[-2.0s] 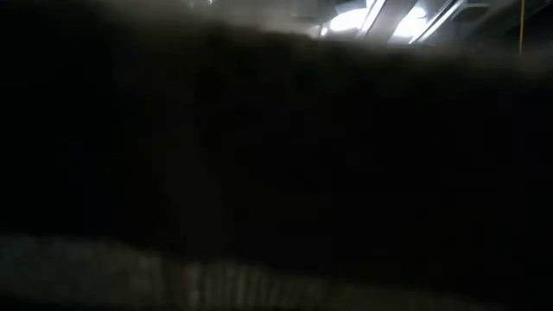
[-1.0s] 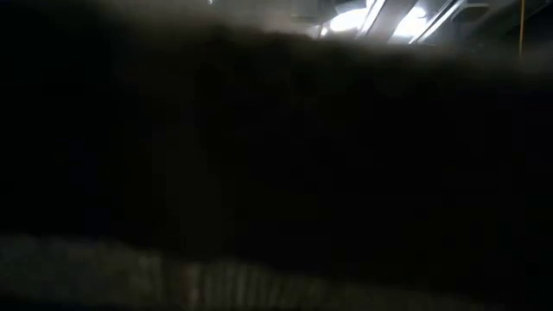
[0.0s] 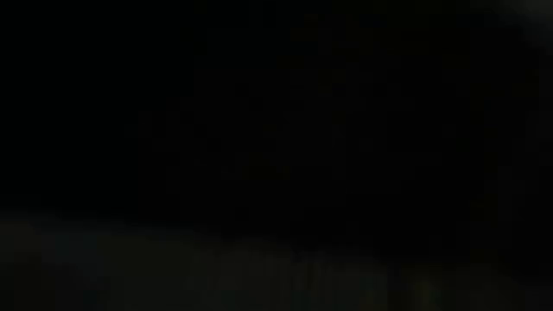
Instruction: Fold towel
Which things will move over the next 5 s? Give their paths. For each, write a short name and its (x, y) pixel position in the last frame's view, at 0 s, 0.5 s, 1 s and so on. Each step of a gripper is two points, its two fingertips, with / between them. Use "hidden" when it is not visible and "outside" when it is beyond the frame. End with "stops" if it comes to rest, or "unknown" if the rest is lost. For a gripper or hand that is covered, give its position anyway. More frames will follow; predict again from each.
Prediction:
grey checked towel: (275, 155) (251, 161) stops

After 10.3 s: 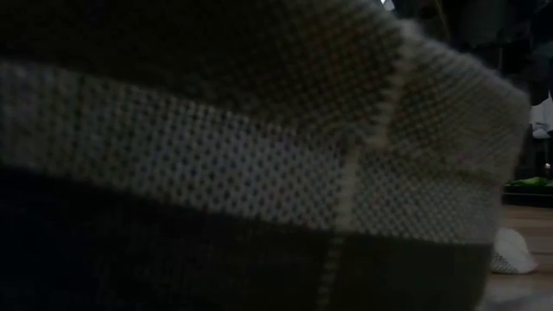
grey checked towel: (255, 159) (255, 159) (257, 158) (258, 158) (253, 162) (227, 147) (231, 143) (210, 117) (210, 101) (240, 101) (290, 105)

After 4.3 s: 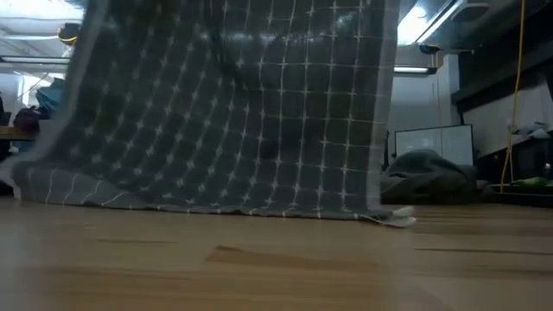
grey checked towel: (220, 99) (270, 104) (320, 108) (309, 110) (298, 112) (289, 114) (307, 121) (306, 135) (305, 150) (311, 153) (326, 154)
left gripper: outside outside outside outside outside outside outside outside (194, 36)/(198, 35) (195, 42)/(199, 41) (202, 48)/(206, 47)

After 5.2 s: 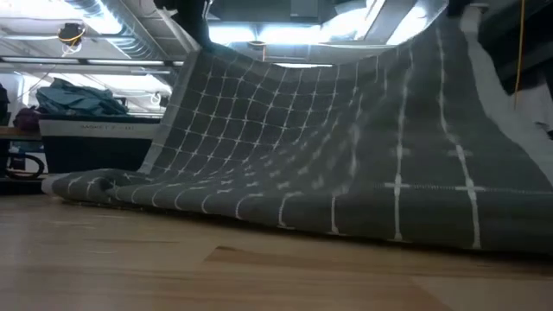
grey checked towel: (333, 155) (315, 164) (315, 164) (324, 159) (323, 173) (315, 183) (291, 199) (281, 206) (281, 206) (281, 206) (288, 206)
left gripper: (206, 49)/(210, 48) (203, 66)/(207, 65) (156, 99)/(161, 98) (119, 101)/(124, 101) (88, 132)/(94, 131) (93, 138)/(100, 137) (113, 135)/(124, 132) (109, 133)/(116, 129) (86, 123)/(92, 120) (128, 155)/(136, 152) (140, 201)/(149, 197)
right gripper: (455, 16)/(449, 16) (448, 60)/(442, 60) (438, 57)/(433, 56) (503, 35)/(496, 34) (512, 83)/(504, 82) (514, 87)/(506, 85) (519, 116)/(509, 113) (494, 141)/(485, 136) (461, 159)/(454, 156) (463, 172)/(458, 170) (459, 187)/(452, 184)

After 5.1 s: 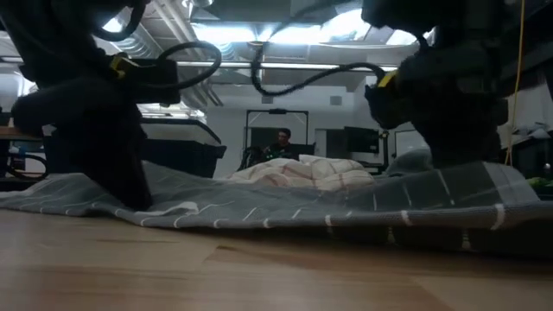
grey checked towel: (289, 206) (324, 225) (320, 227) stops
left gripper: (140, 211)/(149, 206) (110, 207)/(124, 198) (112, 192)/(130, 184) (132, 175)/(148, 171) (136, 177)/(151, 172) (136, 174)/(151, 169) (136, 168)/(150, 163) (136, 168)/(150, 163) (136, 168)/(150, 163) (137, 168)/(150, 162) (135, 162)/(148, 158)
right gripper: (458, 190)/(449, 187) (491, 203)/(480, 200) (475, 186)/(452, 181) (510, 134)/(434, 123) outside outside outside outside outside (550, 173)/(540, 164) (473, 120)/(465, 114)

